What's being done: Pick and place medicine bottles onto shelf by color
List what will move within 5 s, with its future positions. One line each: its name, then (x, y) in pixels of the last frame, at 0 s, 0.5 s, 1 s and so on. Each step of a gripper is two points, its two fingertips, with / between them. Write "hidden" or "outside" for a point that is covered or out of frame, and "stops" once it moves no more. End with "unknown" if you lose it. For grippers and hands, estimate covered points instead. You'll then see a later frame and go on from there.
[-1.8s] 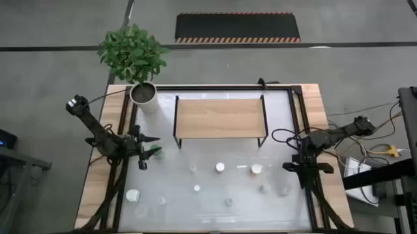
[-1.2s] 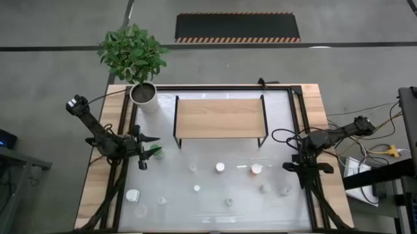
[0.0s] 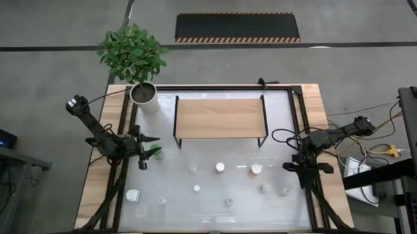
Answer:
robot's left gripper: (161, 140)/(162, 148) (161, 140)/(162, 148) (161, 140)/(162, 148) (161, 140)/(162, 148) (161, 140)/(162, 148) (161, 140)/(162, 148) (159, 138)/(160, 146) (152, 129)/(152, 136) (151, 128)/(151, 134) stops
robot's right gripper: (304, 190)/(301, 190) (304, 190)/(301, 190) (304, 190)/(301, 190) (304, 190)/(301, 190) (304, 190)/(301, 190) (304, 190)/(301, 190) (304, 190)/(301, 190) (306, 189)/(303, 189) (302, 187)/(299, 186) (267, 166)/(266, 164) (266, 167)/(265, 166)

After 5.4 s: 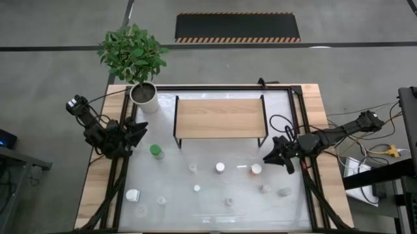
robot's left gripper: (149, 126)/(149, 132) (146, 123)/(146, 132) (157, 133)/(157, 141) (188, 166)/(189, 173) (205, 184)/(205, 187) (202, 182)/(202, 182) (192, 169)/(194, 175) (190, 161)/(193, 170) (190, 162)/(194, 171) (191, 164)/(193, 169) (198, 172)/(200, 176)
robot's right gripper: (263, 162)/(262, 160) (263, 148)/(263, 145) (268, 152)/(267, 150) (266, 162)/(266, 161) (276, 176)/(275, 175) stops

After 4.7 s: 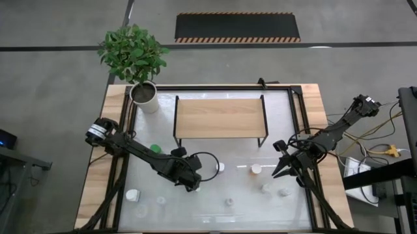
robot's left gripper: (192, 165)/(194, 170) (201, 173)/(201, 176) (192, 172)/(192, 180) (194, 170)/(193, 180) (197, 168)/(197, 178) (197, 170)/(197, 176) (200, 171)/(201, 177) (193, 183)/(195, 187) (162, 182)/(167, 184) (162, 184)/(166, 187) (162, 180)/(167, 184)

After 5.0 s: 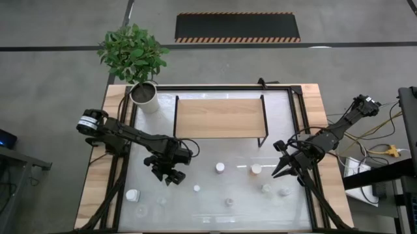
robot's left gripper: (162, 180)/(167, 184) (167, 172)/(172, 176) (163, 171)/(170, 179) (163, 173)/(170, 181) (164, 175)/(169, 180) (165, 176)/(169, 180) (183, 191)/(186, 195) (195, 146)/(198, 149) (188, 107)/(192, 110) (187, 105)/(191, 108) (187, 110)/(191, 113)

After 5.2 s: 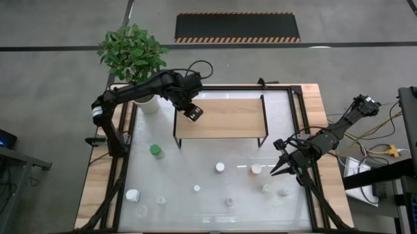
robot's left gripper: (187, 110)/(191, 113) (186, 109)/(192, 115) (186, 107)/(190, 111) (188, 111)/(188, 112) (193, 108)/(193, 108) (191, 108)/(191, 109) (185, 106)/(185, 106) (205, 122)/(205, 122) (210, 184)/(210, 184) (204, 187)/(204, 187) (190, 172)/(190, 173)
robot's right gripper: (271, 176)/(271, 175) (271, 176)/(271, 175) (272, 176)/(271, 175) (272, 176)/(271, 175) (272, 176)/(271, 175) (272, 176)/(271, 175) (272, 176)/(271, 175) (271, 176)/(270, 175) (259, 176)/(259, 175) (243, 184)/(241, 179) (229, 186)/(230, 176)

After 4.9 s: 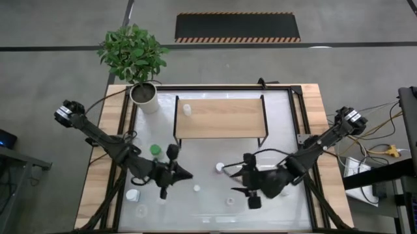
purple bottle with white cap: (220, 168) (220, 168) (220, 168) (220, 168) (220, 168) (220, 169) (220, 178) (216, 153) (215, 135) (218, 128) (220, 129)
robot's left gripper: (193, 175)/(193, 175) (181, 165)/(181, 166) stops
robot's right gripper: (231, 188)/(230, 177) (223, 185)/(227, 175) (218, 178)/(225, 166) (217, 173)/(224, 162) (217, 172)/(223, 163) (218, 171)/(222, 165) (220, 185)/(221, 177) (215, 151)/(217, 144) (215, 137)/(218, 130) (217, 130)/(221, 124) (216, 131)/(222, 122)

